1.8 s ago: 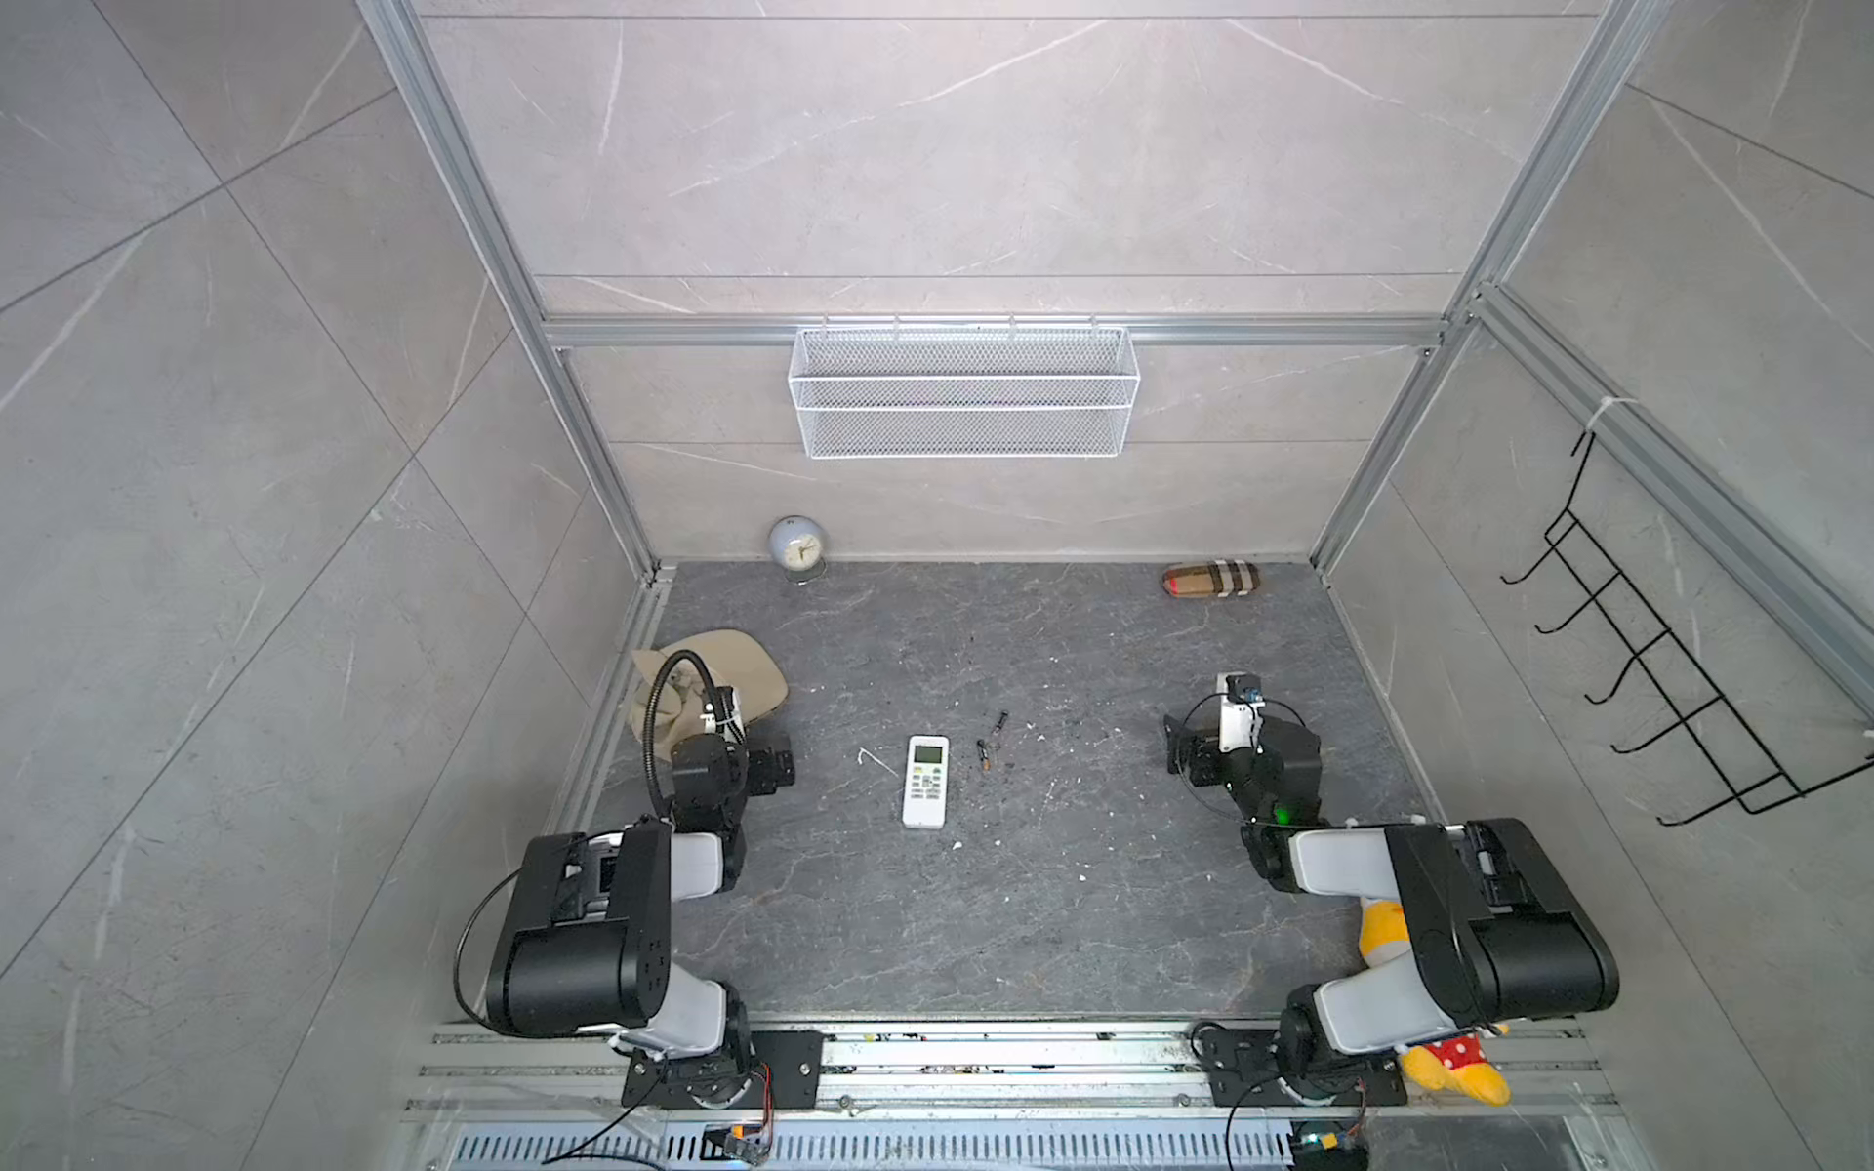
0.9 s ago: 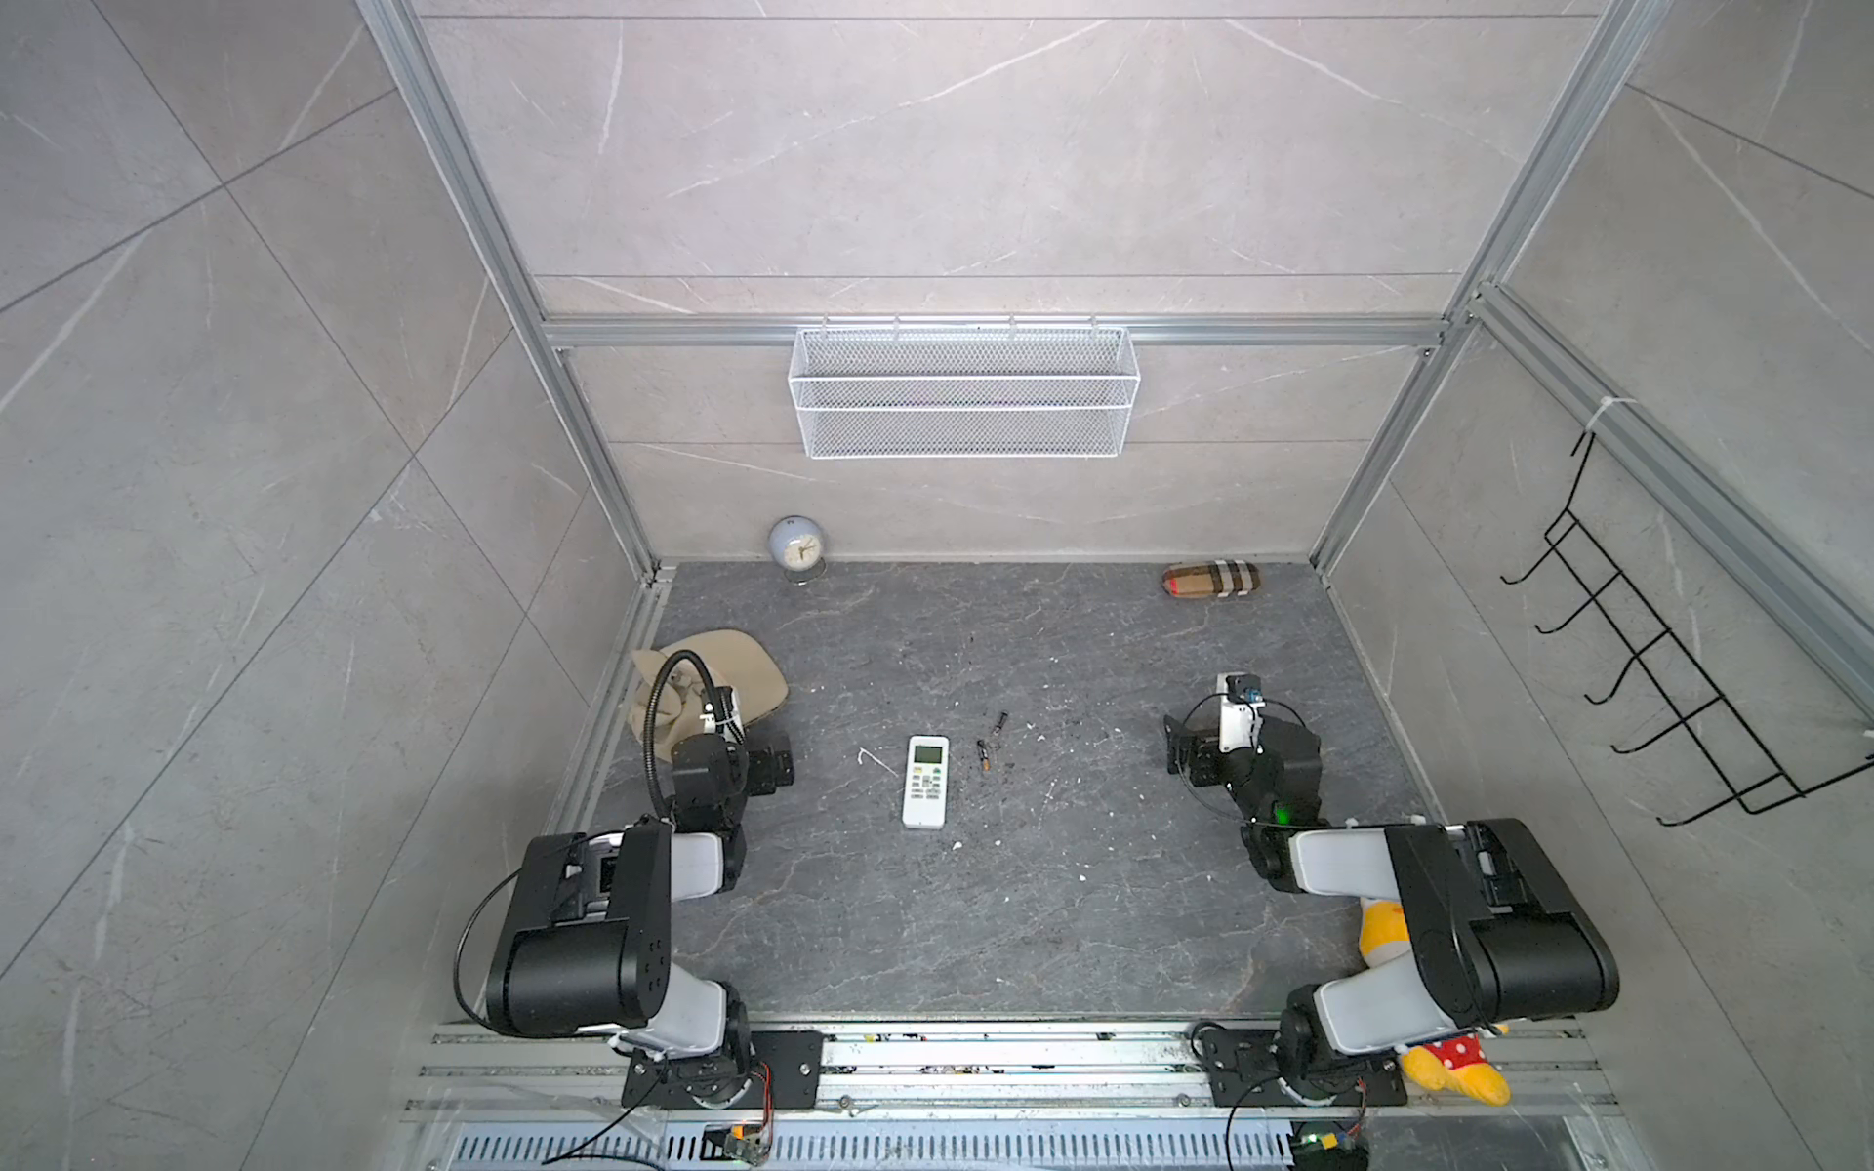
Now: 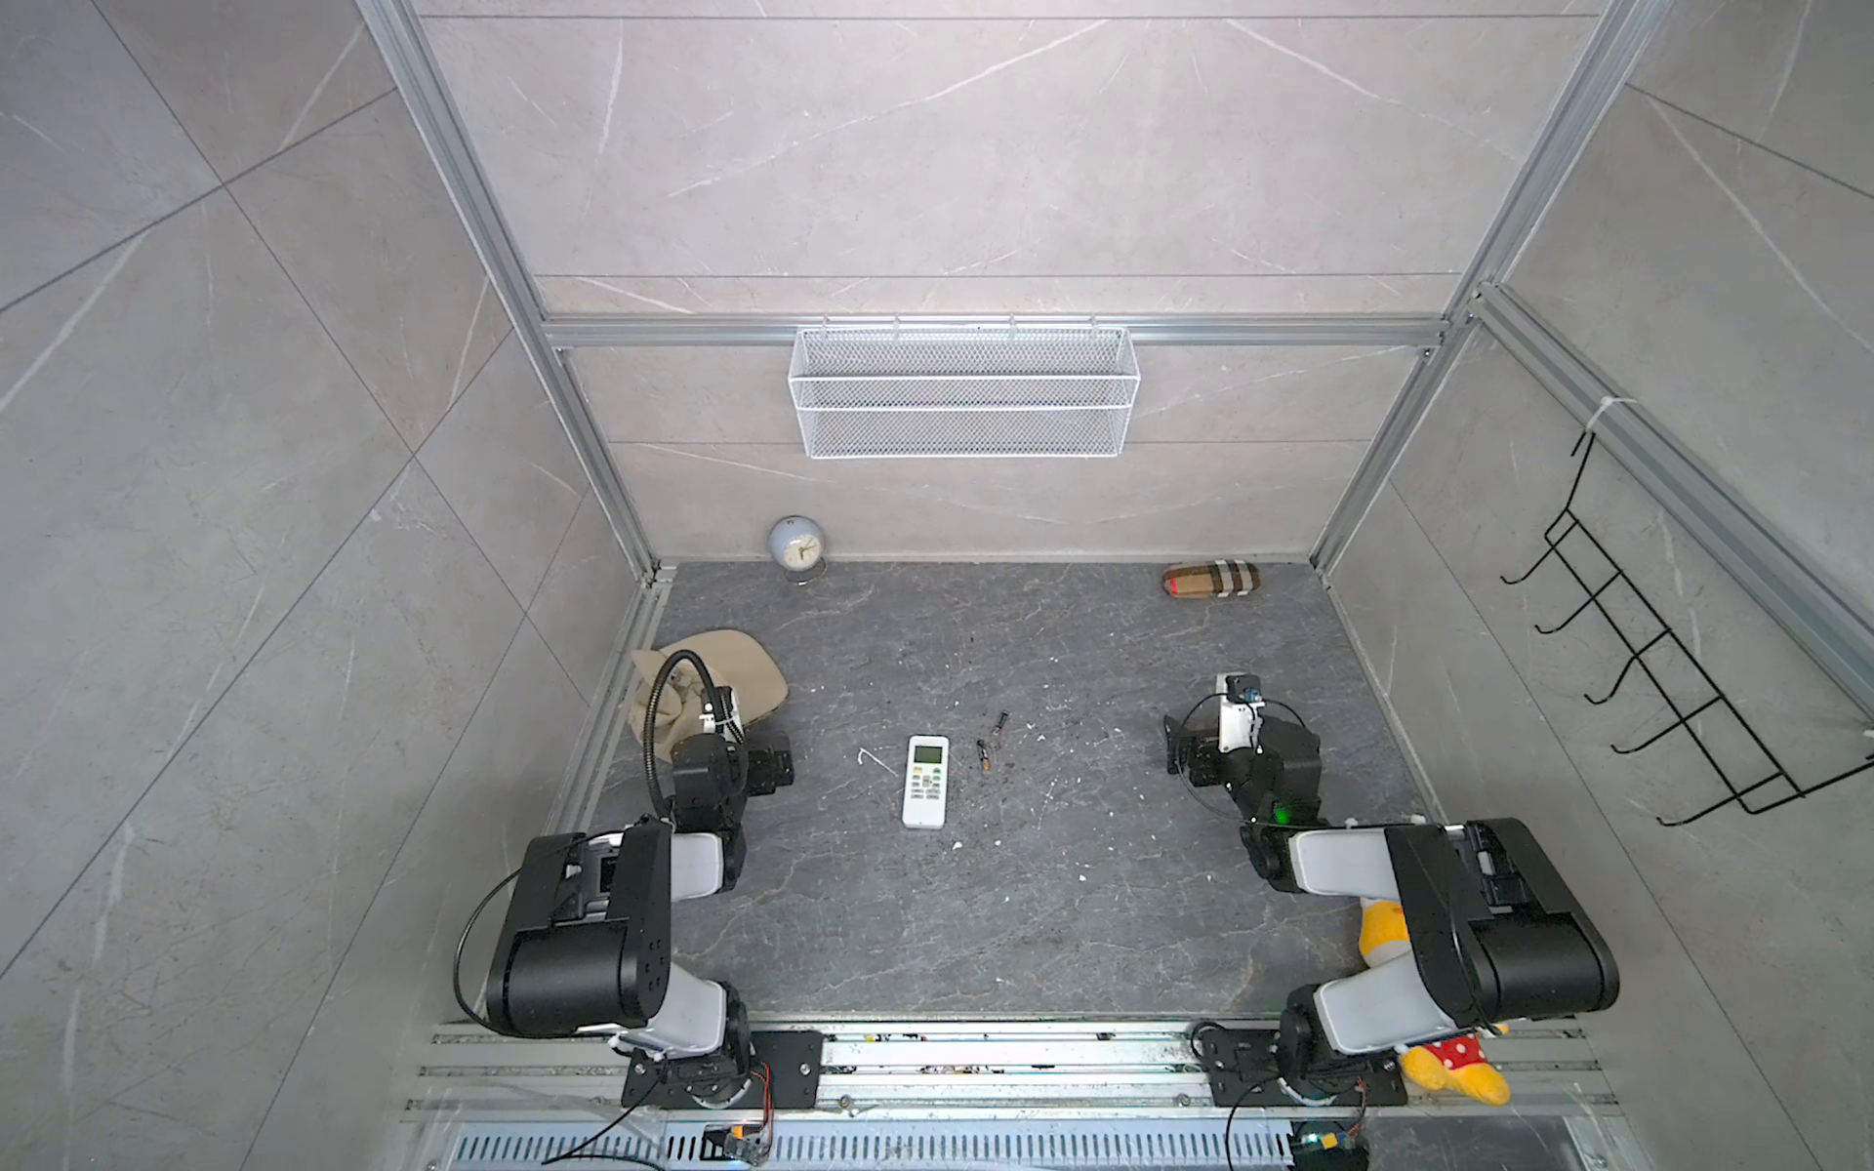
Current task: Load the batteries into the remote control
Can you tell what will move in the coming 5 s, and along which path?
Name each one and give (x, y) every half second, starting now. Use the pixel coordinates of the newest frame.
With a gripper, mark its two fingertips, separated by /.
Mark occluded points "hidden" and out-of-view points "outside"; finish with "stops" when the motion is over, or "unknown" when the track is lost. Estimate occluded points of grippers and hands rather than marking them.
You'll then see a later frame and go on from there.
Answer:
white remote control: (925, 782) (925, 782) (925, 782) (925, 782) (925, 782) (925, 782) (925, 782) (923, 782) (935, 748) (947, 678) (958, 641)
robot's left gripper: (709, 740)/(780, 732) (713, 724)/(786, 715) (737, 714)/(804, 691) (714, 740)/(778, 698) (809, 773)/(877, 749) (887, 782)/(952, 775) (891, 785)/(951, 782) (895, 784)/(942, 783) (925, 761)/(962, 752) (939, 687)/(957, 663) (959, 651)/(967, 624)
robot's right gripper: (1166, 719)/(1232, 713) (1192, 687)/(1265, 685) (1261, 627)/(1329, 676) (1207, 658)/(1279, 690) (1144, 740)/(1200, 762) (1116, 756)/(1166, 771) (1110, 760)/(1158, 773) (1108, 760)/(1152, 773) (1095, 752)/(1134, 767) (1011, 706)/(1030, 725) (980, 656)/(993, 686)

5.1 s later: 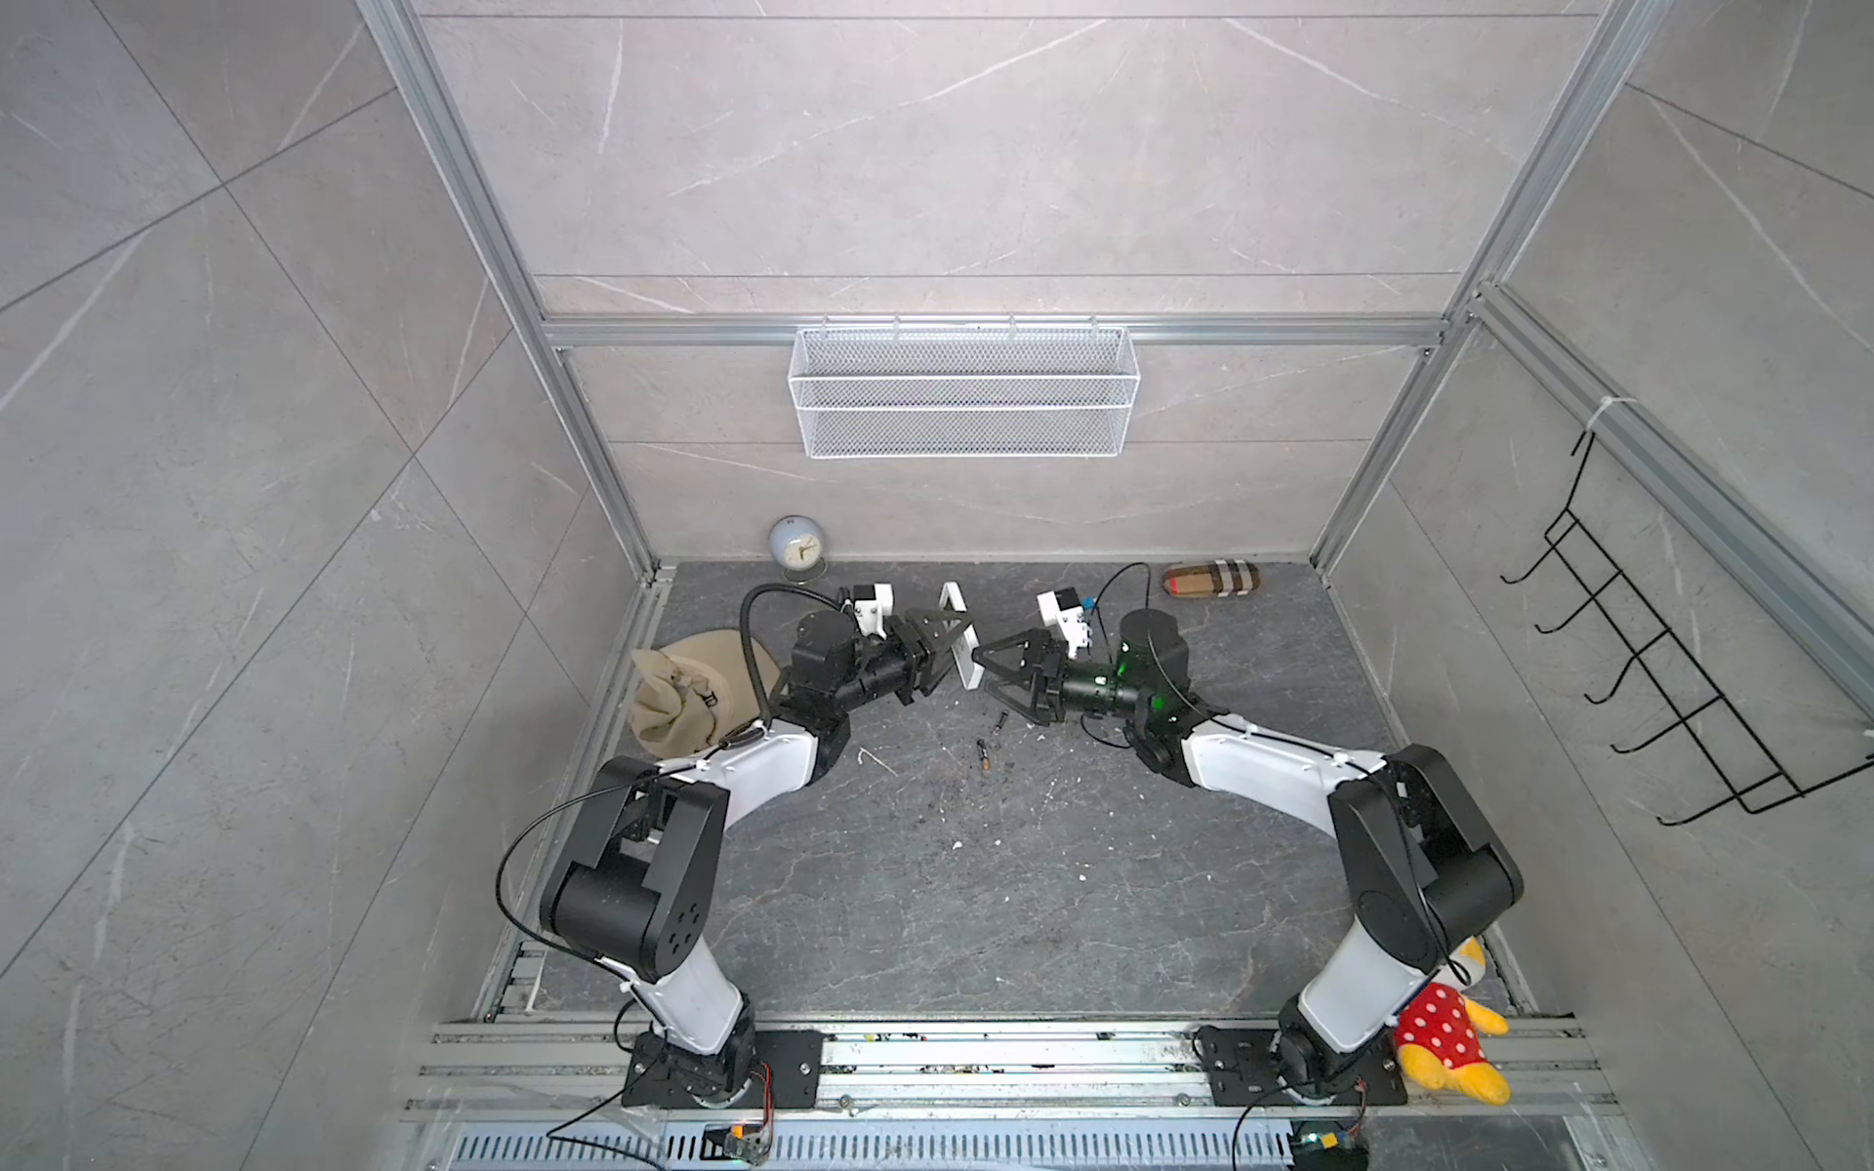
white remote control: (960, 635) (971, 635) (978, 635) (980, 641) (986, 644) (990, 652) (965, 663) (956, 666) (957, 665) (918, 693) (887, 721)
robot's left gripper: (965, 648)/(973, 621) (980, 648)/(986, 620) (984, 649)/(989, 621) (983, 654)/(989, 614) (927, 662)/(942, 616) (924, 648)/(941, 608) (945, 646)/(957, 613) (947, 644)/(955, 623) (949, 640)/(952, 631) (902, 662)/(905, 653) (874, 706)/(876, 698)
robot's right gripper: (973, 655)/(985, 686) (964, 653)/(971, 682) (964, 648)/(968, 673) (964, 652)/(967, 672) (965, 662)/(992, 668) (976, 690)/(1010, 682) (948, 705)/(983, 690) (946, 698)/(983, 682) (945, 699)/(983, 682) (922, 707)/(979, 688) (899, 721)/(939, 743)

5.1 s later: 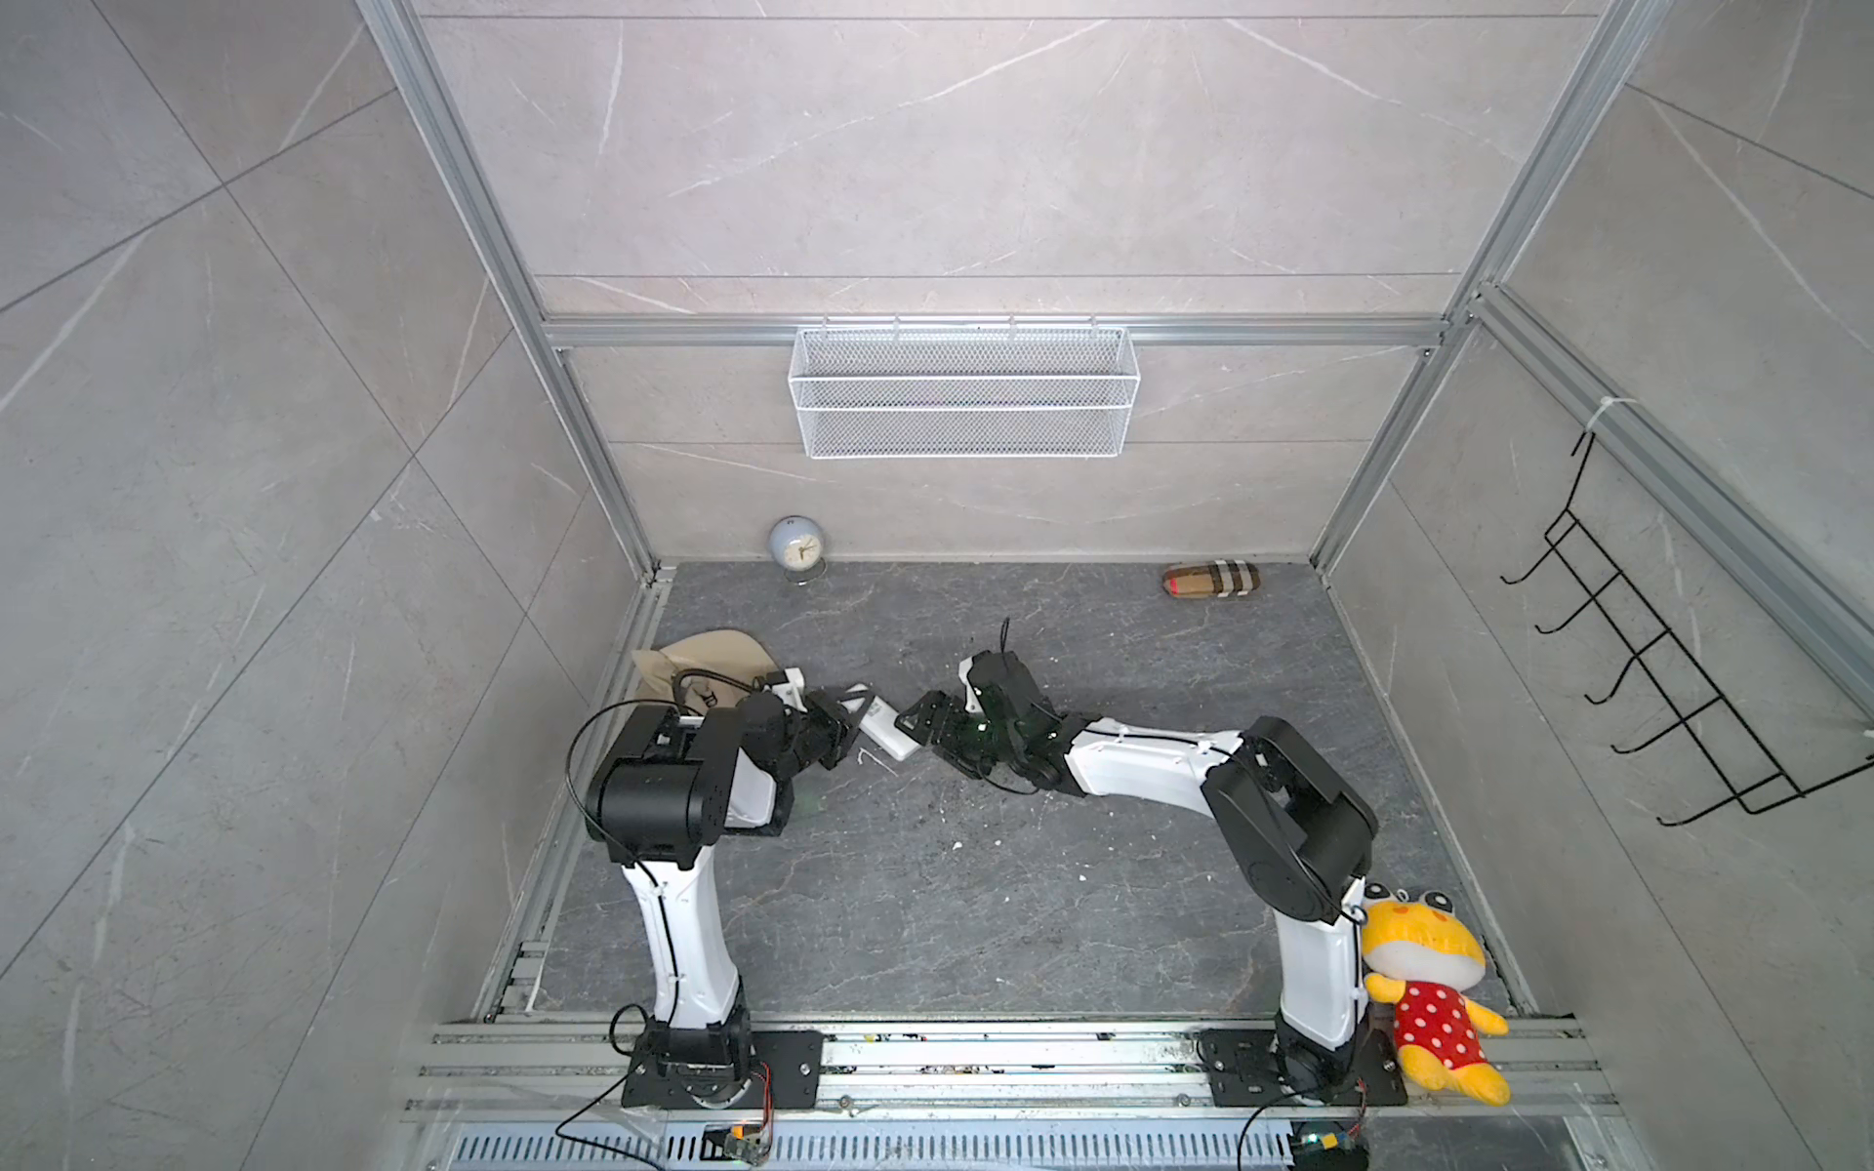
white remote control: (881, 726) (862, 724) (855, 726) (851, 730) stops
robot's left gripper: (870, 703)/(871, 696) (853, 699)/(855, 692) (843, 714)/(845, 707) stops
robot's right gripper: (896, 722)/(932, 747) (876, 714)/(903, 742) (870, 730)/(892, 756) (858, 734)/(883, 764) (866, 738)/(885, 761) (864, 737)/(883, 758) (863, 737)/(880, 756) (868, 740)/(881, 754) (889, 742)/(906, 758) (867, 734)/(893, 766) (860, 738)/(878, 765)

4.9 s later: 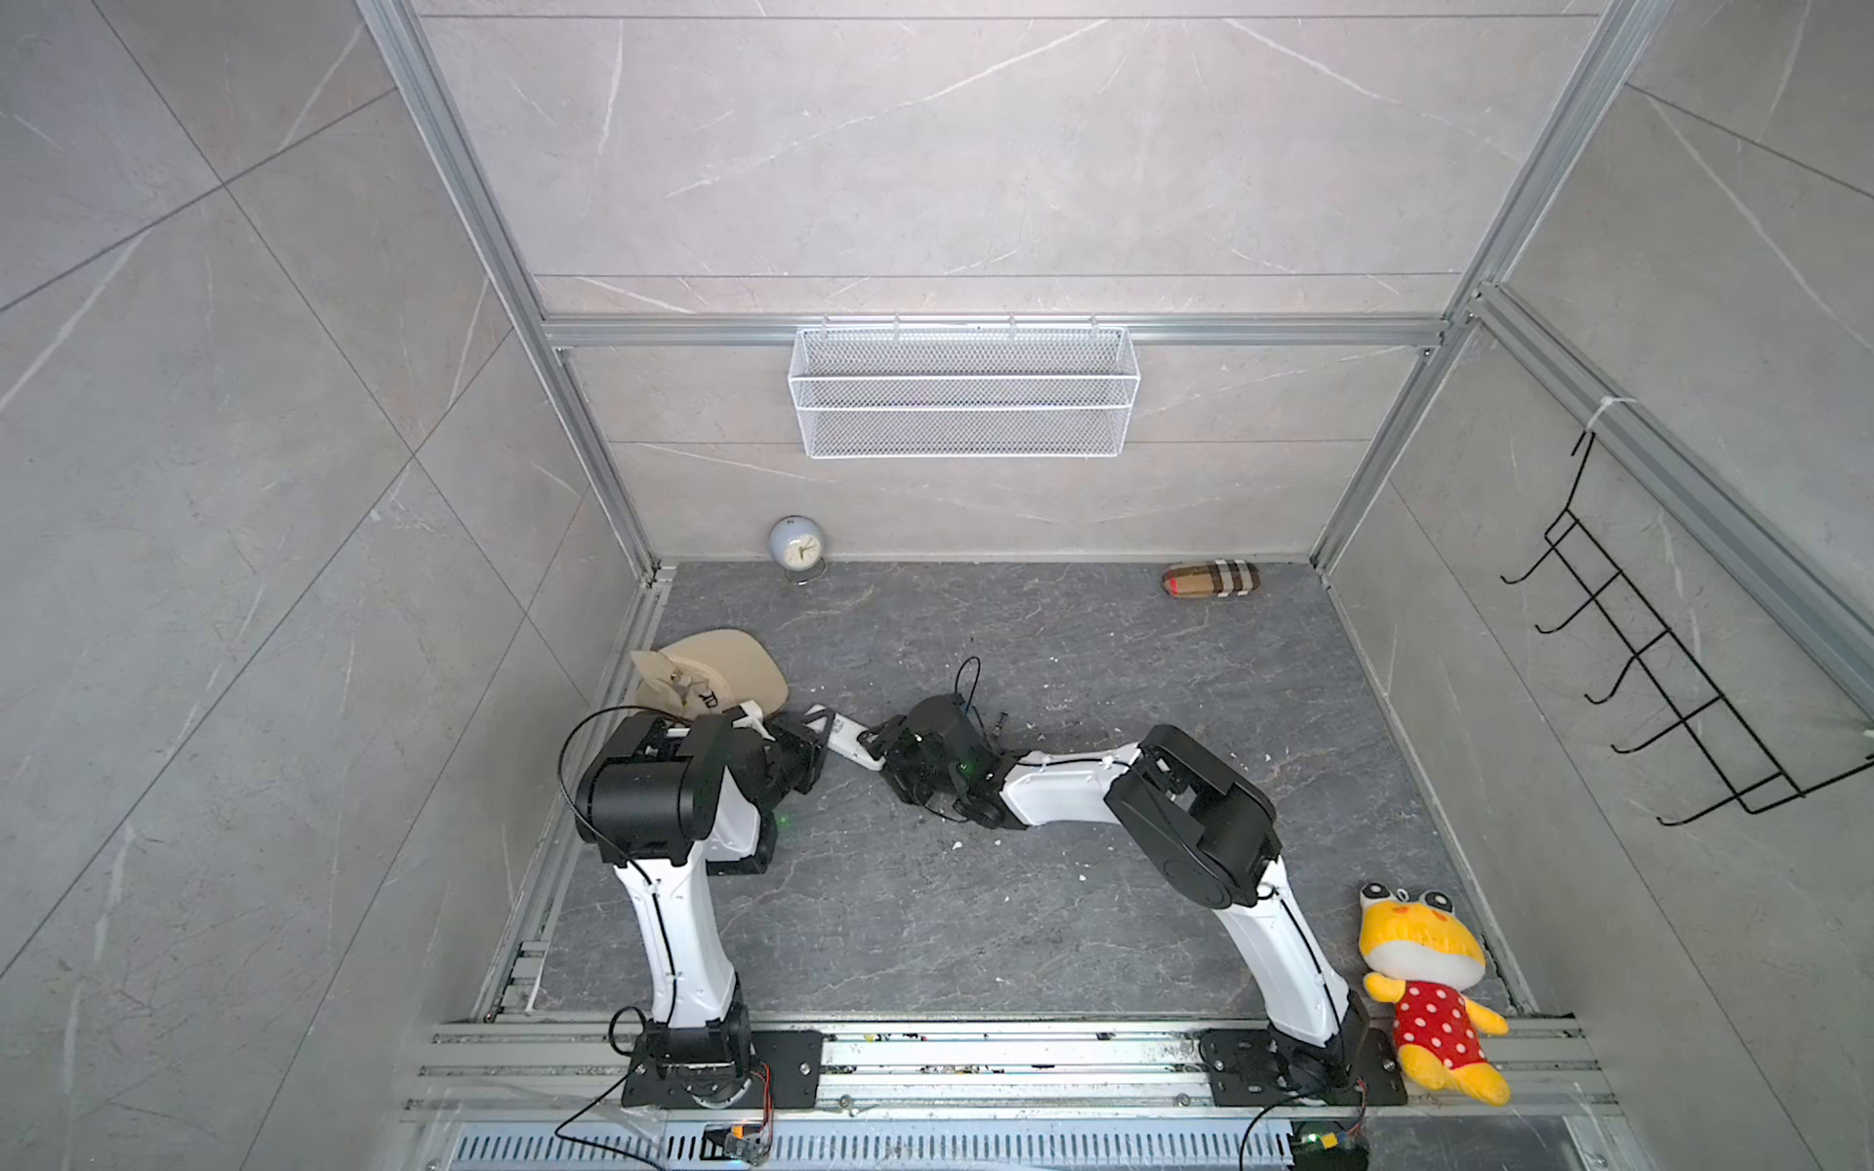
robot's right gripper: (859, 737)/(879, 766) (860, 739)/(876, 761) (868, 742)/(877, 755) (886, 750)/(894, 761) (887, 748)/(896, 758) (913, 737)/(925, 749) (887, 728)/(915, 759) (876, 730)/(894, 755) (882, 735)/(890, 747) (894, 737)/(902, 748) (896, 734)/(906, 745)

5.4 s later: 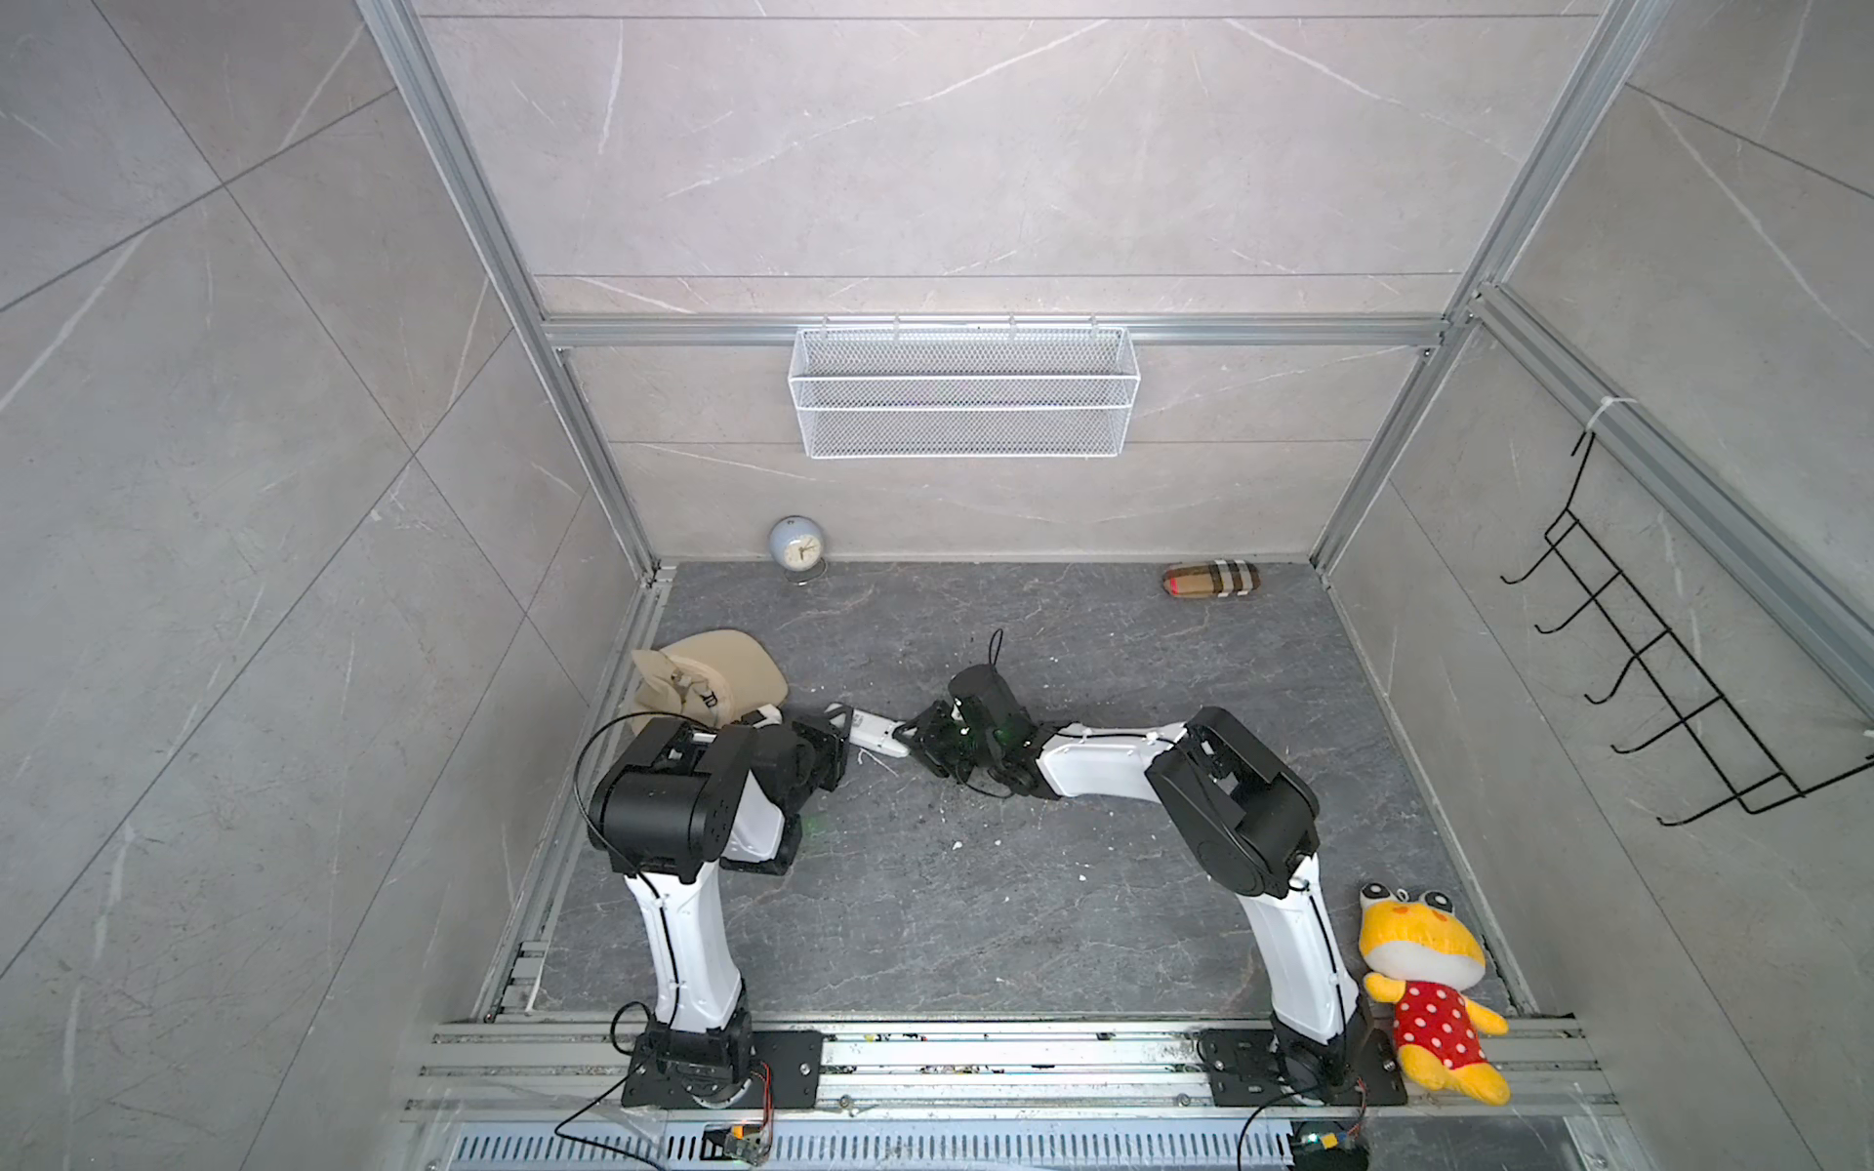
white remote control: (870, 732) (867, 728) (864, 724) (859, 723) (849, 697) (859, 679) (876, 665) (892, 651) (893, 648) (908, 643) (924, 640)
robot's left gripper: (848, 718)/(848, 710) (845, 723)/(847, 715) (839, 710)/(840, 702) (835, 707)/(836, 699) (824, 685)/(825, 677) (851, 653)/(850, 645) (872, 643)/(871, 635) (878, 638)/(877, 631) (877, 640)/(876, 632) (881, 658)/(879, 624) (884, 643)/(880, 611)
robot's right gripper: (898, 736)/(908, 747) (907, 747)/(919, 757) (913, 749)/(928, 759) (906, 750)/(921, 760) (919, 752)/(937, 761) (895, 676)/(921, 703) (900, 670)/(913, 692) (893, 660)/(903, 678) (889, 655)/(894, 666) (907, 649)/(911, 657) (913, 641)/(916, 648)

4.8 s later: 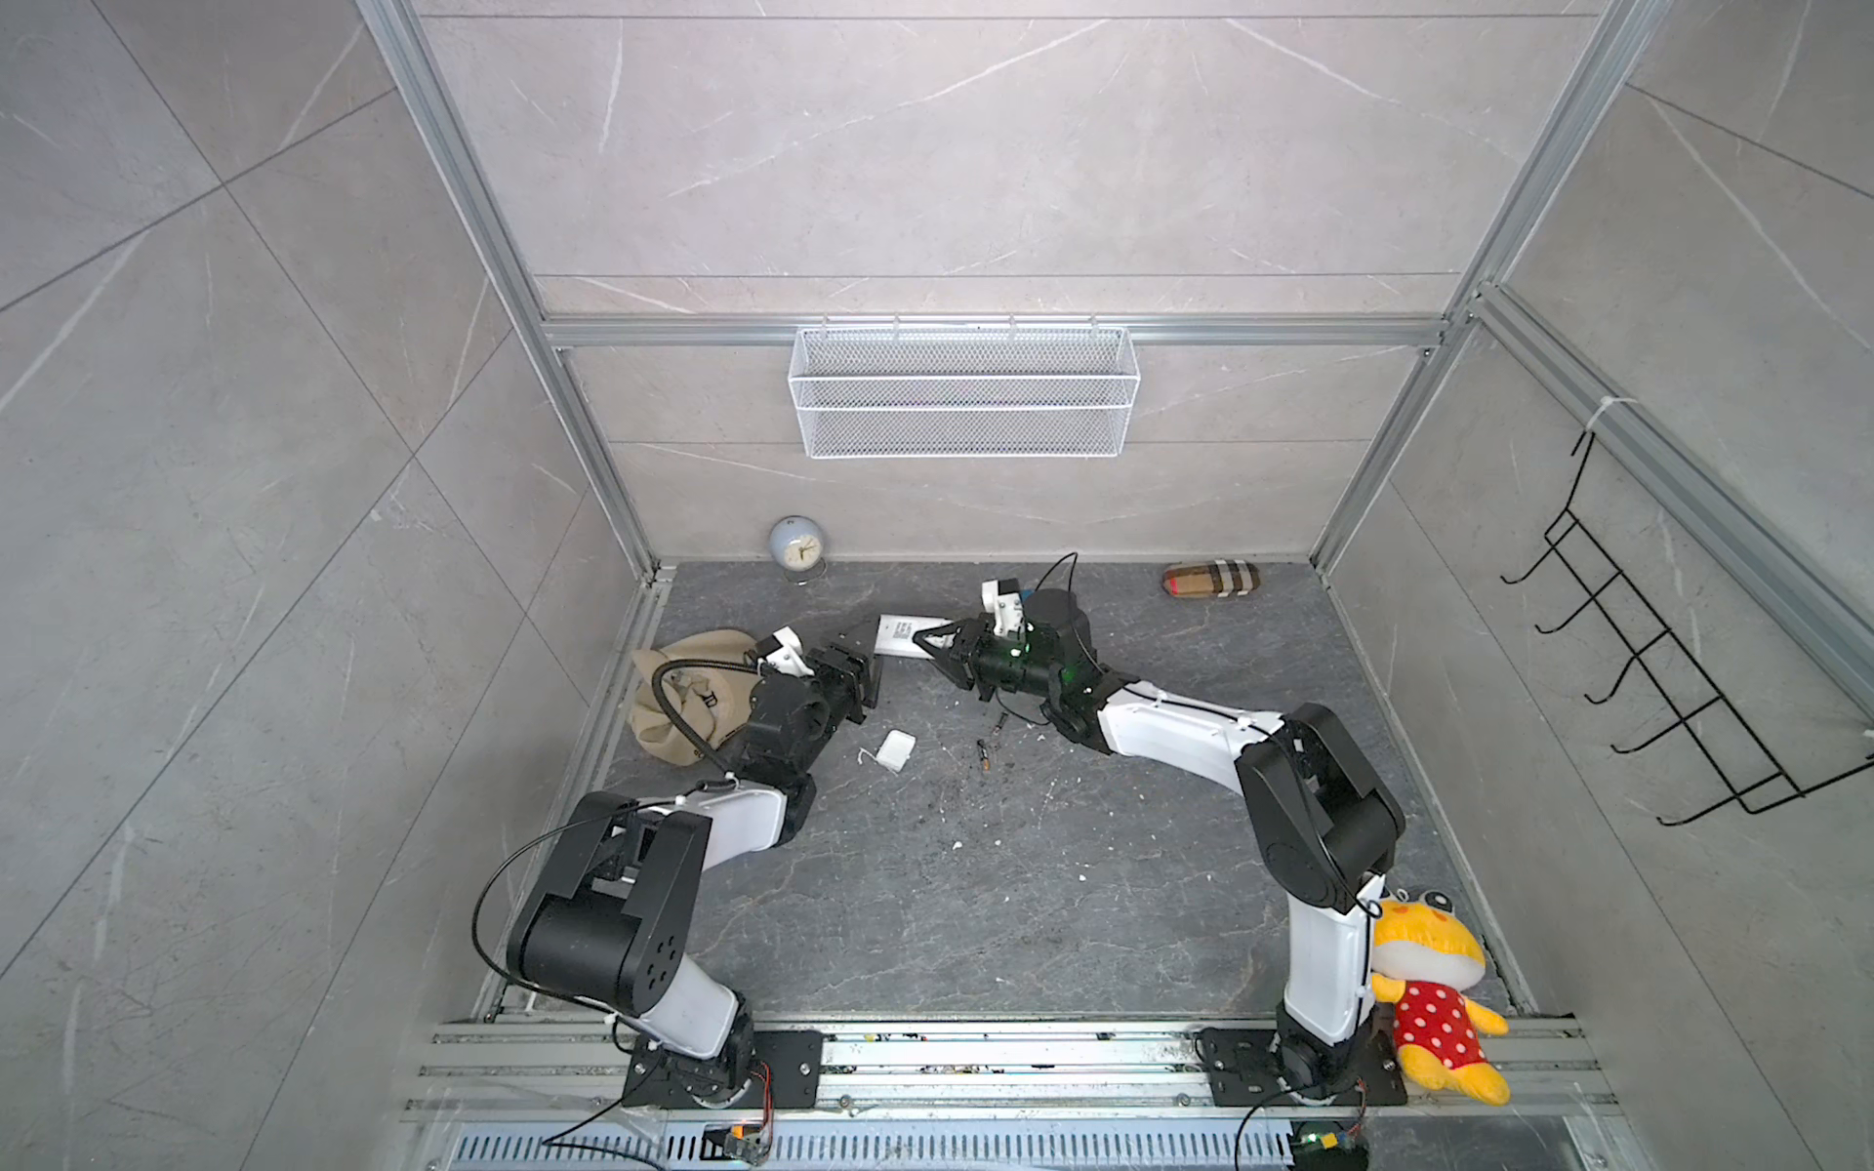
white remote control: (925, 638) (921, 640) (912, 635) (905, 639) (890, 660) (868, 691) (871, 710) (879, 720) stops
small black battery: (981, 749) (981, 749) (981, 749) (981, 749) (981, 749) (981, 749) (981, 749) (979, 750) (967, 754) (930, 760) (914, 767)
robot's left gripper: (880, 649)/(877, 617) (884, 636)/(880, 608) (884, 628)/(880, 612) (884, 623)/(881, 614) (854, 657)/(852, 648) (844, 681)/(843, 673) (855, 699)/(856, 691) stops
robot's right gripper: (914, 640)/(918, 648) (906, 641)/(909, 648) (903, 636)/(906, 644) (901, 638)/(904, 646) (941, 677)/(965, 697) (1003, 732)/(1020, 734) (993, 733)/(1010, 733) (989, 716)/(1007, 716) (982, 760)/(998, 758) (978, 754)/(994, 752) (989, 720)/(1011, 719)

